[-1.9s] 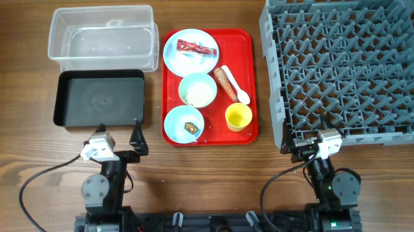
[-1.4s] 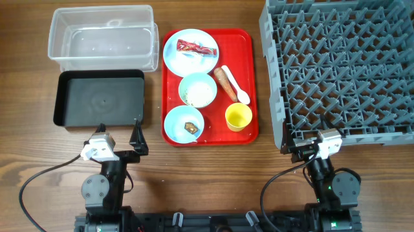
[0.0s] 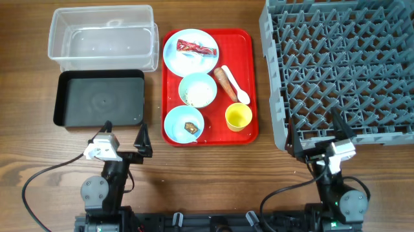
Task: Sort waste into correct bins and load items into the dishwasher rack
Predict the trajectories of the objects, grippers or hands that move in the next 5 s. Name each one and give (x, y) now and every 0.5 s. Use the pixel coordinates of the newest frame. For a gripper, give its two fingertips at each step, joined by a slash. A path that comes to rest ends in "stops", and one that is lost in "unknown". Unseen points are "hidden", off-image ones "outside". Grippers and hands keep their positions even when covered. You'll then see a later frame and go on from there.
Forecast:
red wrapper: (196, 48) (196, 48) (196, 48) (196, 48) (187, 43) (172, 36) (157, 29) hidden hidden (133, 40) (133, 40)
crumpled white napkin: (189, 59) (189, 59) (189, 59) (189, 59) hidden hidden hidden hidden (112, 53) stops
robot's left gripper: (111, 121)/(143, 122) (107, 109)/(142, 116) (115, 64)/(147, 59) (178, 39)/(209, 41) (181, 53)/(206, 42) (193, 51)/(193, 51) (173, 21)/(173, 21) (114, 38)/(136, 18) (170, 23)/(200, 21) (189, 47)/(212, 50) (195, 49)/(205, 50)
robot's right gripper: (292, 118)/(331, 108) (294, 119)/(337, 105) (275, 80)/(311, 58) (271, 60)/(301, 51) (269, 64)/(298, 59) stops

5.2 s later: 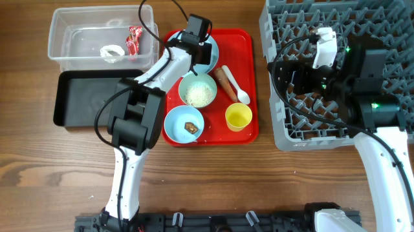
green bowl: (197, 90) (197, 90) (197, 90) (197, 90) (197, 90) (197, 90) (197, 90) (184, 89) (150, 88) (123, 89) (111, 86)
white rice: (197, 95) (197, 95) (197, 95) (197, 95) (197, 95) (197, 95) hidden hidden (133, 92) (118, 97) (104, 103)
robot's left gripper: (196, 52)/(204, 53) (189, 33)/(189, 33) (119, 33)/(145, 17) (136, 38)/(160, 30) (208, 84)/(228, 91) (210, 94)/(219, 98) (215, 98)/(220, 100) (218, 95)/(218, 95) (175, 76)/(175, 76) (125, 82)/(125, 82) (99, 79)/(99, 79)

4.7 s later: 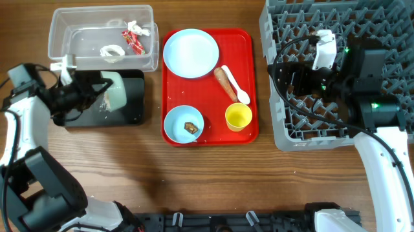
green bowl: (114, 90) (109, 84) (111, 79) (119, 76) (133, 72) hidden (206, 88) (212, 96) stops
white rice: (107, 101) (102, 105) stops
blue bowl: (184, 124) (184, 124) (184, 124) (184, 124) (184, 124) (184, 124) (184, 124) (184, 124) (184, 124) (179, 122) (156, 109)
robot's left gripper: (113, 82)/(113, 82) (99, 78)/(99, 78) (96, 73)/(95, 73) (109, 67)/(109, 67) (138, 60)/(138, 60) (203, 71)/(203, 71) (223, 98)/(229, 103) (203, 113)/(213, 115) (201, 130)/(207, 131) (204, 128)/(204, 128) (152, 90)/(152, 90)

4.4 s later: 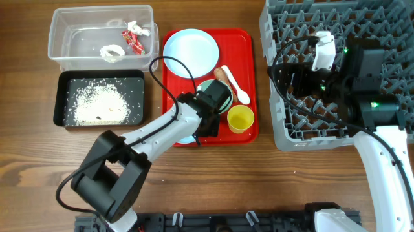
blue bowl: (184, 124) (161, 111) (138, 99) (115, 86) (122, 87) (160, 108) (183, 121) stops
yellow cup: (241, 119) (241, 119) (241, 119) (241, 119) (241, 119) (241, 119) (241, 119) (241, 119) (236, 111) (223, 92) (210, 72)
robot's left gripper: (203, 129)/(204, 129) (167, 96)/(167, 96) (125, 71)/(125, 71) (106, 77)/(106, 77) (121, 77)/(121, 77) (198, 117)/(198, 117) (194, 120)/(207, 122) (217, 103)/(237, 106) (220, 114)/(233, 120) (229, 116)/(229, 116) (205, 73)/(205, 73)
robot's right gripper: (268, 69)/(297, 67) (268, 69)/(297, 67) (268, 69)/(297, 67) (269, 69)/(297, 67) (269, 68)/(298, 65) (268, 68)/(297, 66) (268, 68)/(297, 66) (268, 69)/(297, 67) (268, 69)/(297, 67) (269, 69)/(297, 67) (249, 59)/(265, 43)

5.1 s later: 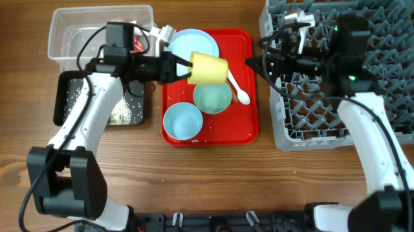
yellow cup: (208, 68) (206, 68) (206, 67) (210, 65) (230, 57) (280, 67) (307, 95) (309, 121) (301, 126) stops
robot's left gripper: (200, 70)/(200, 70) (199, 70)/(199, 70) (201, 70)/(201, 70) (202, 71)/(202, 70) (202, 71)/(202, 70) (190, 74)/(196, 72) (177, 81)/(188, 79) (175, 82)/(186, 81) (175, 82)/(186, 81) (171, 82)/(182, 80) (160, 81)/(174, 77)
robot's right gripper: (246, 61)/(256, 43) (213, 83)/(217, 61) (206, 77)/(210, 62) (206, 76)/(210, 62) (236, 60)/(242, 52) (280, 66)/(295, 73) (311, 99)/(335, 107) (299, 114)/(321, 120) (295, 97)/(319, 104) (235, 66)/(254, 67) (231, 95)/(236, 95)

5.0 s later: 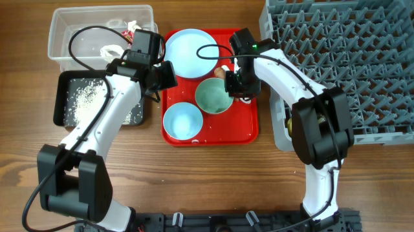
green bowl: (214, 96) hidden hidden (306, 7) (296, 17) (287, 30) (286, 30) (286, 30) (286, 30) (286, 30) hidden
blue bowl: (183, 121) (183, 121) (183, 121) (183, 121) (183, 121) (183, 121) (183, 121) (183, 120) (184, 117) (185, 114) (253, 81)
robot's left gripper: (160, 81)/(174, 77) (153, 84)/(182, 75) (153, 84)/(182, 75) (153, 84)/(182, 75) (153, 84)/(182, 75) (153, 84)/(182, 75) (153, 83)/(182, 75) (147, 81)/(176, 70) (85, 77)/(112, 54) stops
robot's right gripper: (231, 95)/(236, 95) (246, 80)/(246, 80) outside outside (301, 15)/(303, 13) (273, 25)/(295, 8) (223, 48)/(252, 39) (206, 77)/(231, 80) (196, 113)/(210, 113) (204, 114)/(205, 114) (331, 37)/(332, 37)

